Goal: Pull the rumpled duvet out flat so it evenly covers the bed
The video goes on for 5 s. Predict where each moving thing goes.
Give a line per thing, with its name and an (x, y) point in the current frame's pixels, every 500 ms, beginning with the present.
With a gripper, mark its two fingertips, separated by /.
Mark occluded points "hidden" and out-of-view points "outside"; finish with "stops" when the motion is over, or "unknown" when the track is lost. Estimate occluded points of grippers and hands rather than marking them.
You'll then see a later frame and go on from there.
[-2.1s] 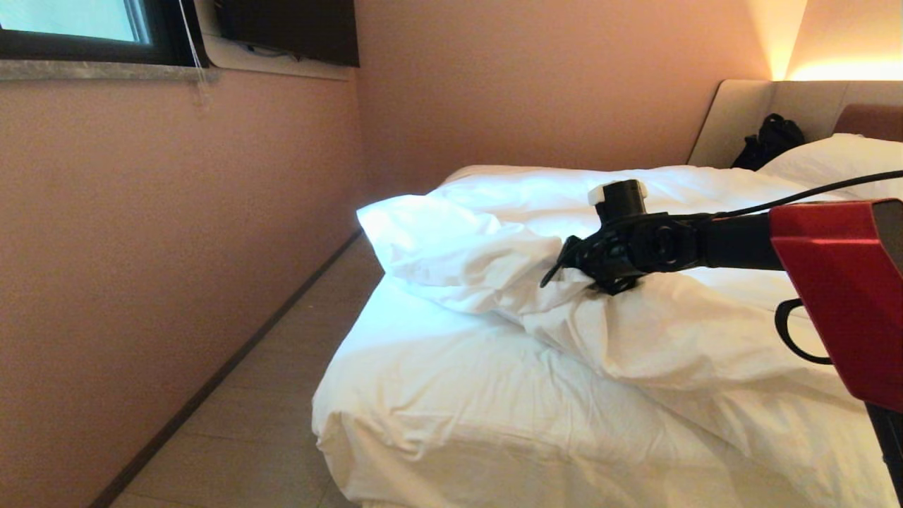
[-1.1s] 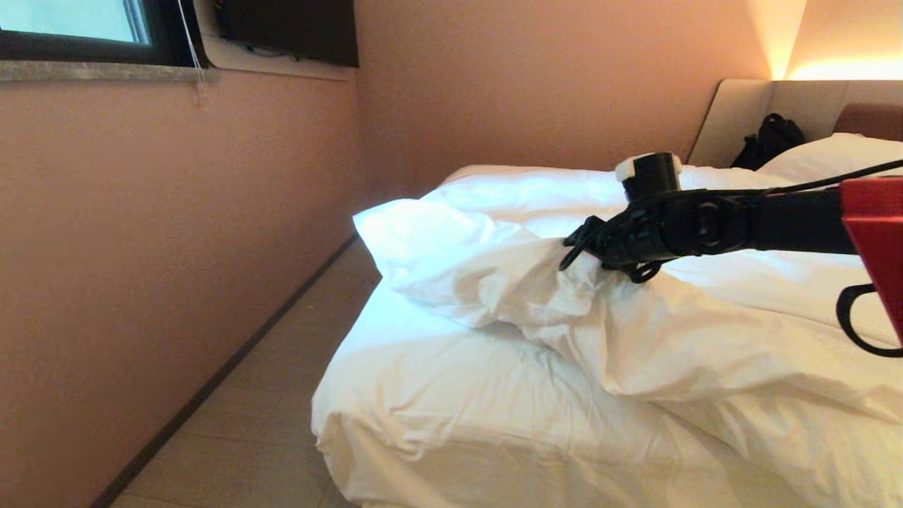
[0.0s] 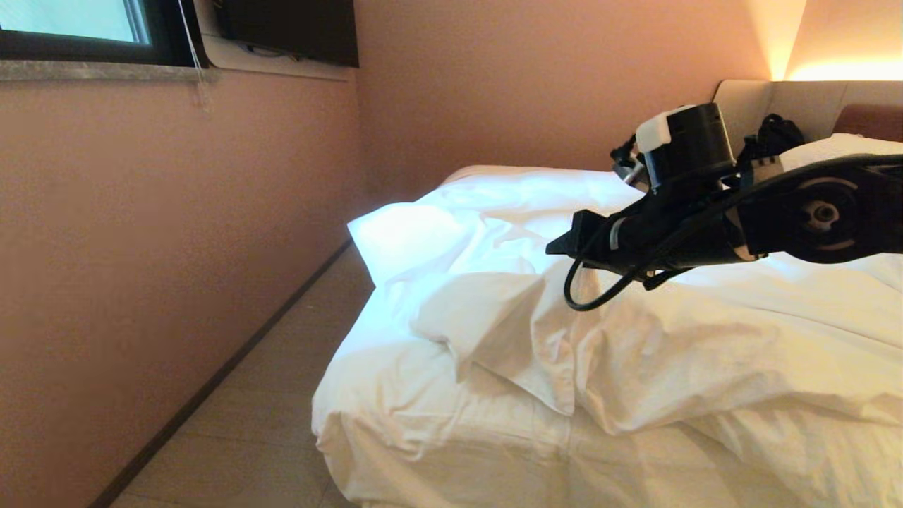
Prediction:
robot's right gripper: (535, 247)/(568, 258) (570, 246)/(570, 246) (572, 265)/(573, 265) (556, 331)/(556, 331) (554, 367)/(577, 354) (514, 416)/(560, 382) (494, 425)/(548, 387) (500, 422)/(557, 384) (495, 420)/(551, 386) (491, 416)/(542, 384) (517, 398)/(517, 398)

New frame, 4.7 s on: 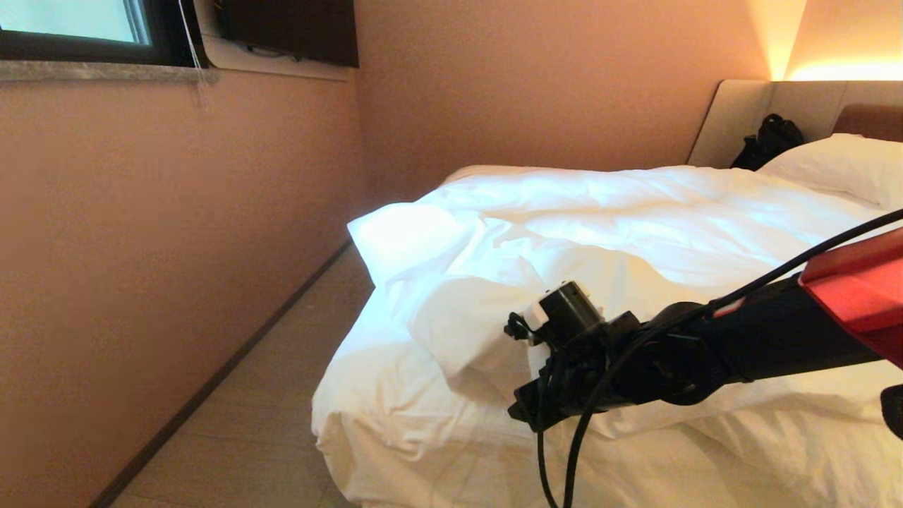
robot's right gripper: (498, 412)/(536, 389) (516, 394)/(516, 393) (502, 373)/(502, 373) (484, 342)/(485, 342) (451, 273)/(452, 273) (486, 217)/(487, 217) (536, 197)/(536, 197) (551, 233)/(551, 233) (541, 270)/(542, 270) (537, 279)/(537, 279) (540, 284)/(542, 284)

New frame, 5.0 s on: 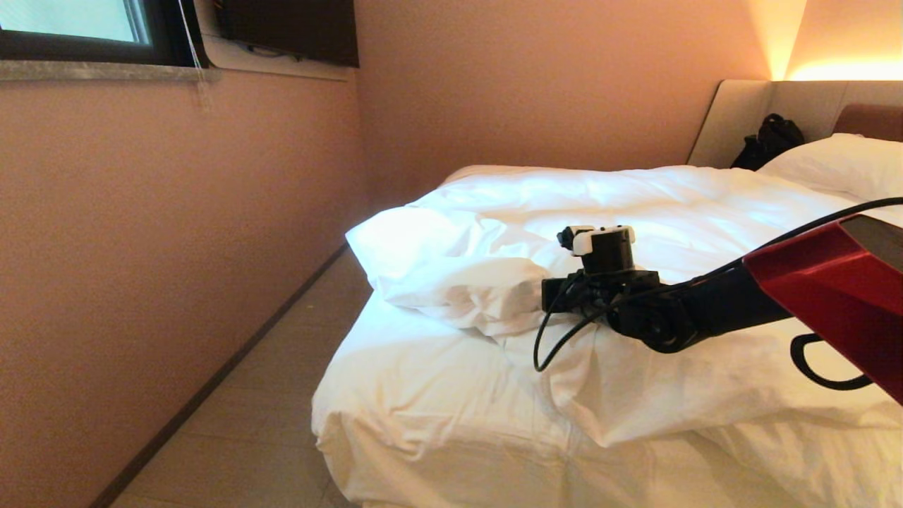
robot's right gripper: (540, 284)/(542, 284) (527, 283)/(562, 280) (539, 246)/(599, 243) (654, 246)/(702, 245) (759, 301)/(759, 301) (832, 340)/(832, 340) outside outside stops

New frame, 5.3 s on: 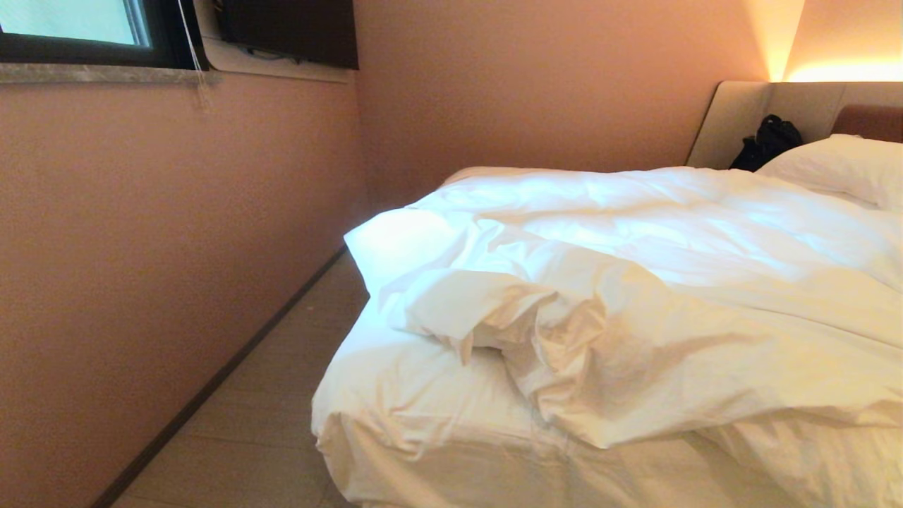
robot's left gripper: outside outside outside outside outside outside outside outside outside outside (53, 499)/(55, 500)

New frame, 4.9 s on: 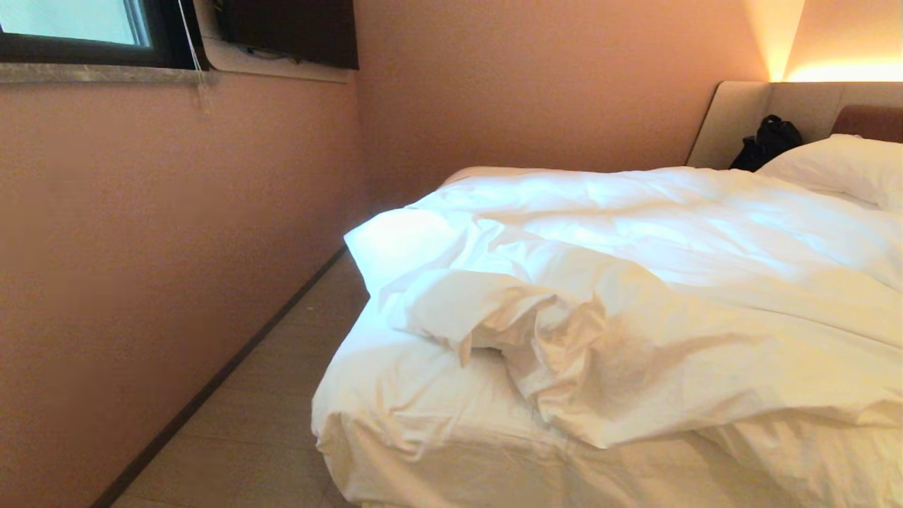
robot's left gripper: outside (141, 418)/(143, 419) (271, 334)/(273, 335) (367, 317)/(368, 318) (441, 328)/(442, 329) (495, 334)/(497, 336) (498, 315)/(532, 336) (500, 327)/(553, 354) (507, 329)/(572, 356) (502, 325)/(570, 346) (498, 326)/(563, 343)

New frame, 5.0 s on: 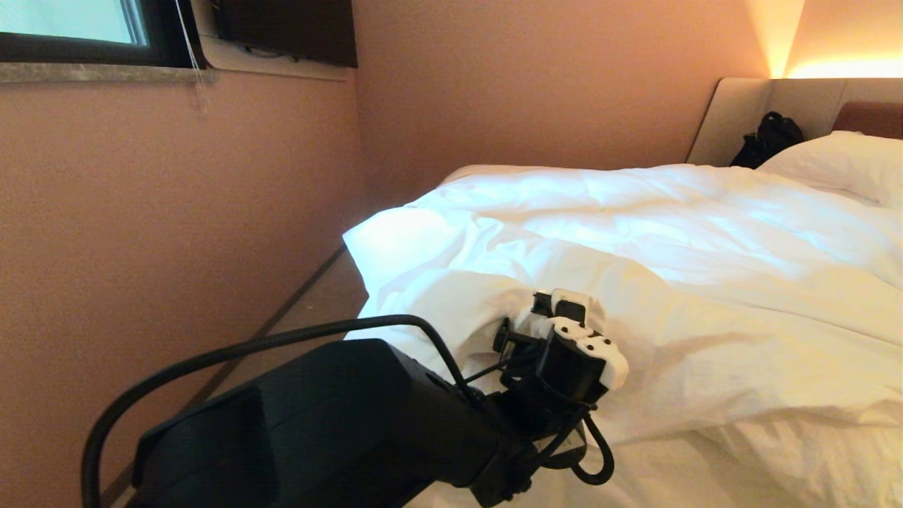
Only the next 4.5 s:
white duvet: (656, 288) (656, 288) (656, 288) (655, 288) (652, 289) (645, 312) (630, 327) (612, 334) (594, 342) (575, 351)
robot's left gripper: (498, 326)/(563, 343) (479, 320)/(540, 334) (489, 318)/(522, 325) (496, 313)/(500, 314) (446, 304)/(449, 305) (353, 278)/(357, 279) (239, 261)/(244, 262) (182, 277)/(189, 278) (122, 309)/(129, 309) (69, 376)/(78, 376)

